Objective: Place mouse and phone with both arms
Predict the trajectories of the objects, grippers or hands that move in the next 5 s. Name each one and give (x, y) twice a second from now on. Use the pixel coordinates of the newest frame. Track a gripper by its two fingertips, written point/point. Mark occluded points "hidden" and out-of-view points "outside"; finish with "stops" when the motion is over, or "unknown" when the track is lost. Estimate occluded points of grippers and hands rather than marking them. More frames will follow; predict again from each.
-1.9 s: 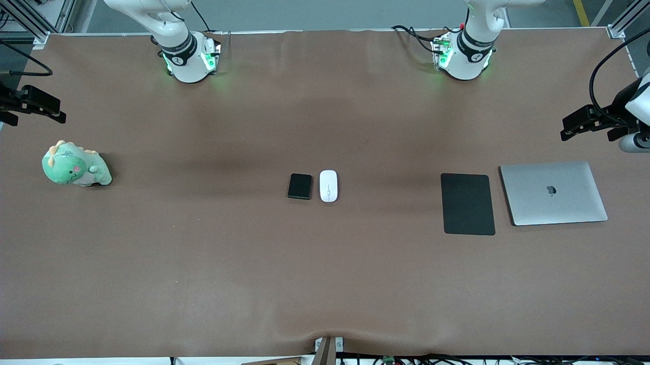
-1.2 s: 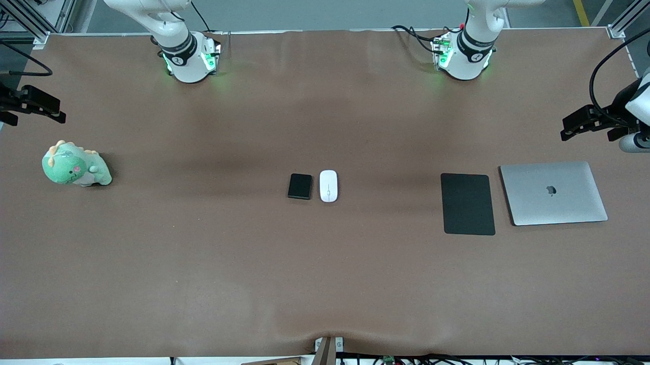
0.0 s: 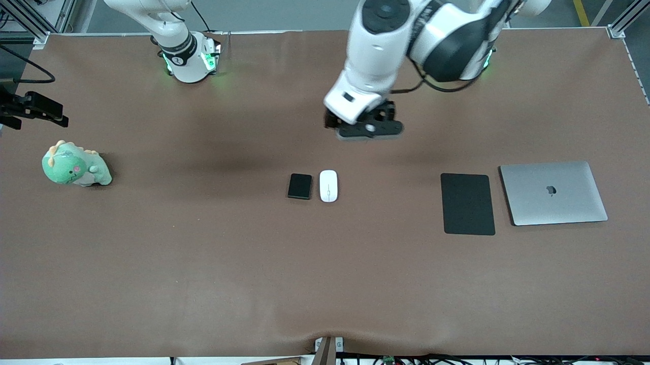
white computer mouse: (328, 186) (328, 186) (328, 186) (328, 186) (329, 184) (333, 181) (361, 173) (450, 167) (504, 168) (537, 172) (517, 183)
robot's left gripper: (337, 132)/(373, 131) (304, 134)/(336, 132) (316, 176)/(345, 174) (317, 186)/(343, 185) (316, 185)/(341, 185) (318, 189)/(335, 188) (340, 165)/(362, 163) (440, 173)/(463, 169) (498, 172)/(521, 167) (526, 174)/(548, 170) (508, 186)/(527, 183)
robot's right gripper: (23, 126)/(66, 123) (32, 132)/(74, 129) (49, 141)/(89, 138) (56, 144)/(95, 140) (79, 157)/(116, 152) (102, 170)/(136, 163) (141, 173)/(174, 171) (190, 177)/(223, 177) (227, 182)/(258, 184) (257, 185)/(286, 188) (275, 191)/(302, 193)

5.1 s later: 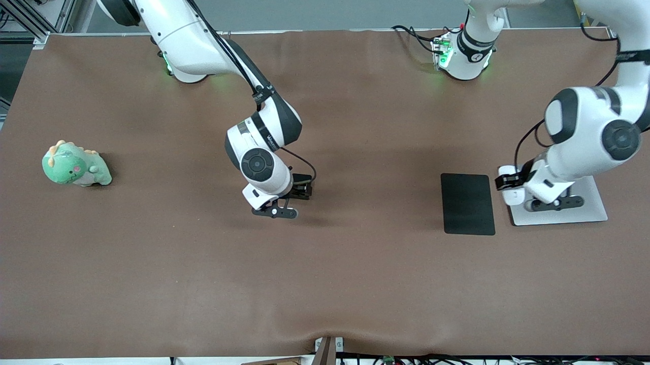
white computer mouse: (511, 186) (481, 201) (478, 202) (476, 204) stops
small black phone: (300, 186) (300, 186) (300, 186) (300, 186) (300, 186) (300, 186) (298, 187) (273, 188) (235, 189) (195, 185) (168, 182)
robot's left gripper: (499, 188)/(518, 186) (473, 203)/(489, 201) (464, 208)/(489, 207) (486, 209)/(516, 208) (524, 166)/(562, 166) (543, 140)/(585, 140) (546, 152)/(586, 153) stops
robot's right gripper: (277, 191)/(304, 193) (282, 189)/(308, 191) (284, 189)/(309, 193) (287, 188)/(312, 192) (288, 187)/(313, 191) (291, 186)/(315, 189) (289, 187)/(309, 189) (266, 189)/(287, 193) (222, 190)/(244, 194) (182, 186)/(204, 188) (161, 182)/(182, 183)

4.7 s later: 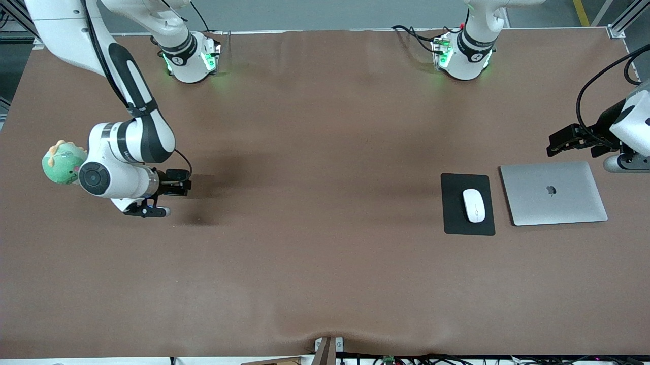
small black phone: (176, 182) (160, 181) (147, 179) stops
robot's right gripper: (167, 184)/(188, 185) (155, 182)/(176, 181) (136, 181)/(157, 179) (140, 180)/(160, 178) (128, 183)/(153, 180) (106, 192)/(135, 187) (77, 198)/(111, 192) (53, 194)/(90, 187) (19, 145)/(61, 137) (10, 109)/(52, 105) (22, 94)/(64, 89)

